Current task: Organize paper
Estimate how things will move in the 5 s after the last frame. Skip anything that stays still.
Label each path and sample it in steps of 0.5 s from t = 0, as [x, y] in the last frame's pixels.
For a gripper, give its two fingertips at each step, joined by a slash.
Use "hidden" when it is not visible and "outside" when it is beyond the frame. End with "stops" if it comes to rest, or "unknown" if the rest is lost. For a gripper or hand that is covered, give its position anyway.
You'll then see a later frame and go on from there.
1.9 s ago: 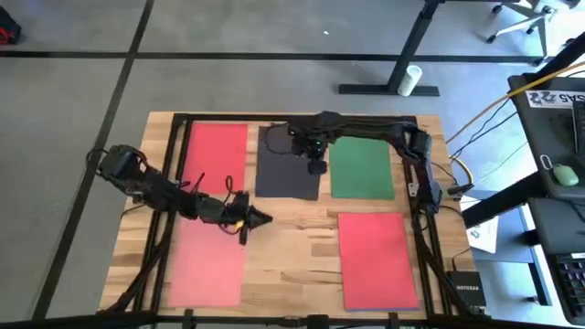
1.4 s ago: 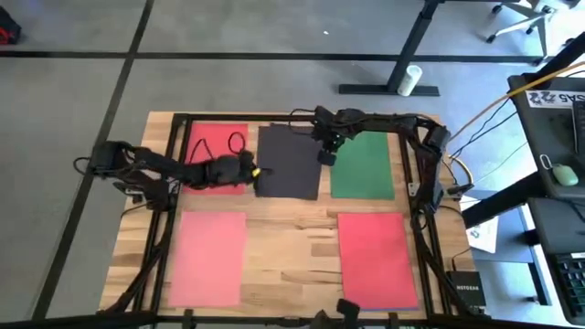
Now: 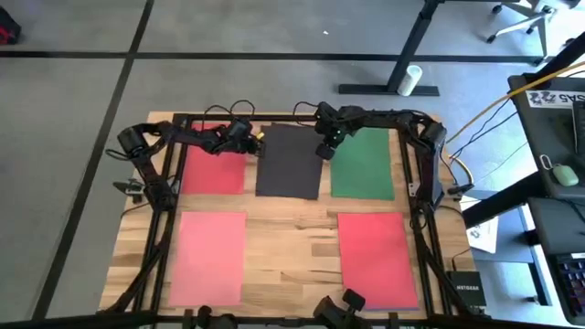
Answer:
left gripper: [263, 151]/[263, 144] [261, 147]/[261, 143] [261, 146]/[261, 142] [261, 146]/[261, 142] [261, 146]/[261, 142] [261, 146]/[261, 143] [261, 146]/[261, 143] [262, 146]/[262, 143] [262, 146]/[262, 142] [259, 151]/[259, 144] [259, 173]/[259, 165]
right gripper: [317, 132]/[317, 128] [314, 131]/[314, 127] [313, 130]/[313, 126] [311, 128]/[311, 125] [310, 127]/[310, 124] [308, 127]/[308, 123] [308, 127]/[308, 123] [307, 127]/[307, 123] [307, 127]/[307, 123] [309, 126]/[309, 122] [316, 119]/[317, 114]

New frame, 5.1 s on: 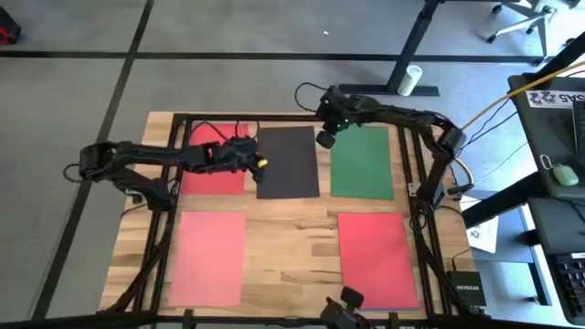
red paper sheet: [376, 260] [376, 260] [376, 260] [376, 260] [376, 260] [376, 260] [375, 259] [369, 256] [341, 245] [327, 241] [324, 241]
left gripper: [260, 177]/[260, 169] [268, 191]/[269, 186] [268, 209]/[268, 207] [267, 212]/[267, 209] [267, 213]/[267, 210] [267, 213]/[267, 210] [268, 213]/[268, 211] [273, 211]/[273, 208] [288, 205]/[288, 202] [301, 199]/[301, 196] [304, 205]/[303, 201]
right gripper: [317, 118]/[318, 112] [323, 144]/[323, 136] [326, 190]/[324, 182] [329, 199]/[327, 192] [332, 207]/[331, 200] [338, 212]/[336, 206] [340, 214]/[338, 211] [336, 211]/[335, 208] [322, 200]/[320, 198] [315, 196]/[313, 194] [313, 196]/[312, 194]

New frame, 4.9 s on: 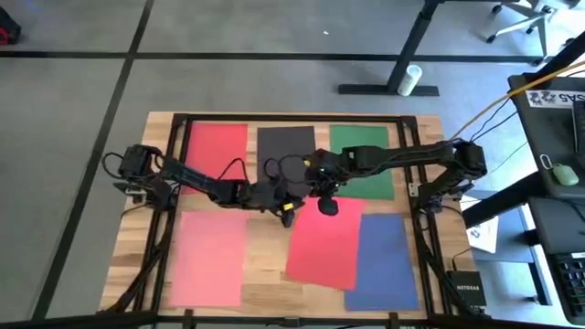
red paper sheet: [324, 241] [323, 241] [322, 238] [314, 232] [292, 220] [265, 198] [242, 177] [223, 165] [211, 162] [208, 159] [206, 157]
left gripper: [304, 205]/[303, 201] [304, 204]/[303, 201] [303, 201]/[303, 198] [298, 194]/[297, 191] [278, 182]/[277, 179] [254, 161]/[252, 158] [233, 142]/[231, 140] [217, 131]/[215, 129] [208, 127]/[207, 125] stops
right gripper: [314, 196]/[312, 194] [313, 196]/[311, 194] [312, 196]/[310, 192] [307, 191]/[307, 183] [306, 185]/[305, 170] [306, 181]/[305, 163] stops

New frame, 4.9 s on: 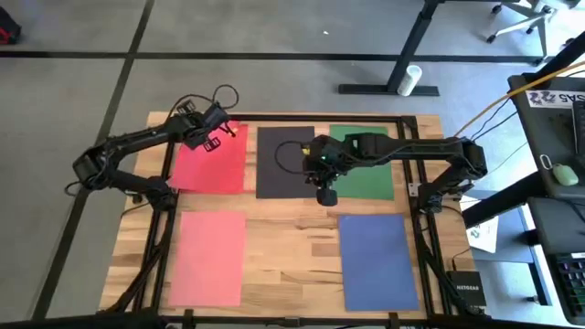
left gripper: [212, 126]/[210, 124] [211, 125]/[209, 123] [219, 131]/[206, 123] [228, 162]/[214, 154] [236, 189]/[222, 180] [241, 199]/[233, 188] [254, 214]/[251, 208] [261, 224]/[261, 221] [261, 228]/[261, 225] [262, 222]/[262, 219] [262, 222]/[262, 219]
right gripper: [306, 181]/[305, 163] [306, 181]/[305, 163] [306, 181]/[305, 163] [306, 181]/[305, 163] [306, 181]/[306, 163] [312, 186]/[309, 168] [324, 202]/[320, 183] [337, 216]/[334, 198] [348, 225]/[346, 208] [344, 218]/[340, 200] [341, 215]/[335, 198]

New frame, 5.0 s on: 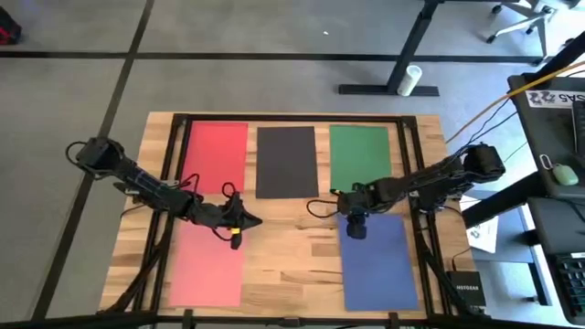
blue paper sheet: [376, 261] [377, 263] [378, 265] [378, 267] [370, 262] [363, 259] [363, 259] [359, 254] [356, 249] [353, 246] [351, 245]
left gripper: [262, 222]/[262, 219] [262, 222]/[262, 219] [262, 222]/[262, 219] [262, 222]/[262, 219] [263, 223]/[263, 220] [273, 228]/[273, 225] [306, 239]/[305, 236] [308, 240]/[307, 233] [310, 240]/[309, 231] [312, 242]/[311, 232] [315, 246]/[315, 237]
right gripper: [341, 215]/[335, 198] [341, 216]/[337, 204] [342, 218]/[340, 211] [344, 221]/[342, 217] [338, 219]/[336, 215] [321, 205]/[318, 185] [336, 196]/[333, 175] [346, 190]/[343, 169] [355, 185]/[353, 163] [360, 182]/[359, 159] [360, 182]/[359, 159]

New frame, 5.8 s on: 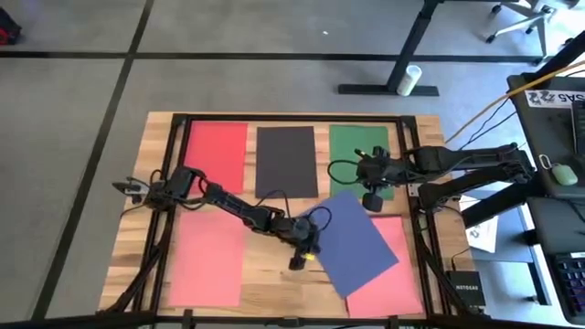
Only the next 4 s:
blue paper sheet: [347, 242] [347, 242] [347, 242] [345, 242] [332, 240] [325, 239] [325, 239] [325, 239] [321, 238]
left gripper: [320, 252]/[320, 247] [318, 254]/[318, 251] [322, 254]/[322, 252] [318, 254]/[318, 252] [300, 255]/[303, 247] [297, 262]/[302, 251] [308, 271]/[311, 262] [310, 263]/[311, 260] [300, 262]/[301, 259]

